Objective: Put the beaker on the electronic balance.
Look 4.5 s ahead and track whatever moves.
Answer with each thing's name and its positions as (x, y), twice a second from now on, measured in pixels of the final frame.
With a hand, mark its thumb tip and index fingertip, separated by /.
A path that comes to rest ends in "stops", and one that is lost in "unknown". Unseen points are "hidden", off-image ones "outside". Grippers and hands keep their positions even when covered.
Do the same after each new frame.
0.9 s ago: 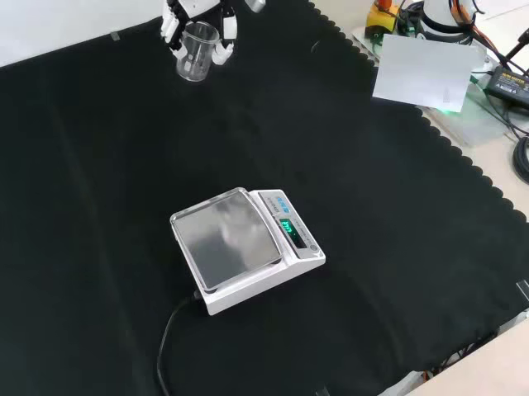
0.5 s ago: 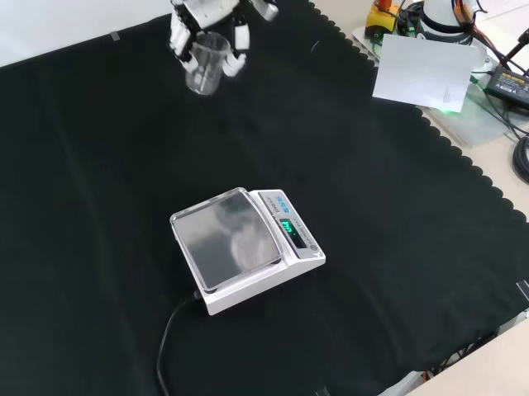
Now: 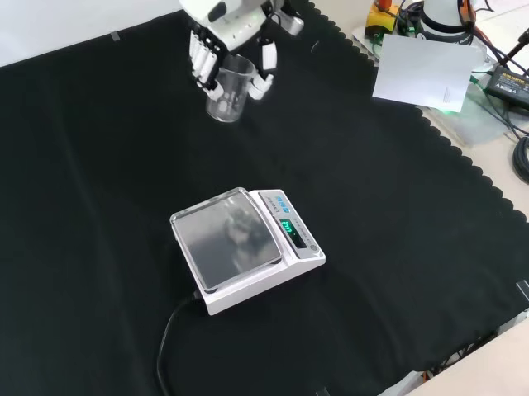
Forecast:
clear beaker: (231, 88) (259, 124) (270, 152) (275, 177) (258, 189) (241, 201) (228, 211) (230, 216) (229, 220) (241, 224)
white five-fingered robot hand: (253, 93)/(216, 96) (283, 125)/(246, 132) (292, 153)/(256, 161) (297, 177)/(261, 187) (280, 188)/(244, 199) (264, 199)/(227, 211) (251, 209)/(214, 222) (252, 213)/(216, 225) (252, 218)/(216, 230) (262, 223)/(226, 235)

